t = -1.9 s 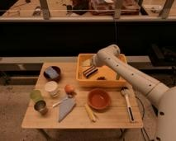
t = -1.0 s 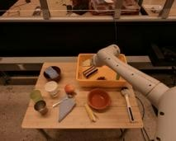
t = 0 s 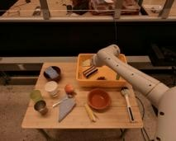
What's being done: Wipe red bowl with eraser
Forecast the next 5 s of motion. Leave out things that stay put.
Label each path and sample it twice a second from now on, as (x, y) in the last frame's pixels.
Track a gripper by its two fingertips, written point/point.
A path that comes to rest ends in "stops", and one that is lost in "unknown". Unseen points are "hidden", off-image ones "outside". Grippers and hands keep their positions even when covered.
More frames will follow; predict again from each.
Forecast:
robot's right gripper: (99, 66)/(83, 66) (99, 66)/(83, 66) (99, 66)/(83, 66) (99, 66)/(83, 66) (99, 64)/(84, 63) (95, 61)/(79, 59) (94, 61)/(79, 58) (96, 63)/(79, 61) (97, 66)/(81, 63) (100, 68)/(84, 64) (102, 69)/(87, 63)

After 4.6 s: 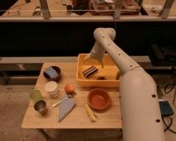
robot's right gripper: (101, 68)/(85, 63) (102, 69)/(86, 63) (100, 68)/(86, 62) (100, 68)/(85, 62) (99, 70)/(85, 65) (98, 72)/(84, 67) (97, 72)/(83, 69) (98, 73)/(83, 70) stops

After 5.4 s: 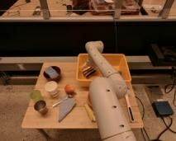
black and white striped eraser: (90, 72) (90, 72) (90, 72) (91, 72) (91, 73) (93, 72) (96, 71) (98, 73) (98, 82) (99, 86) (99, 86)
robot's right gripper: (97, 73)/(83, 71) (97, 74)/(83, 71) (95, 75)/(85, 73) (91, 74)/(89, 74) (90, 73)/(89, 73) (92, 71)/(91, 71) (95, 69)/(94, 69) (95, 71)/(94, 71) (95, 80)/(94, 80) (95, 84)/(94, 84) (95, 84)/(94, 84)

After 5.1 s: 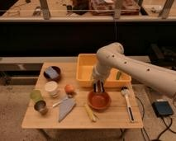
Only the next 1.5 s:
black and white striped eraser: (99, 86) (98, 93) (97, 98) (97, 102)
robot's right gripper: (95, 84)/(94, 84) (94, 90)/(93, 90) (93, 95)/(92, 95) (92, 99)/(91, 99)

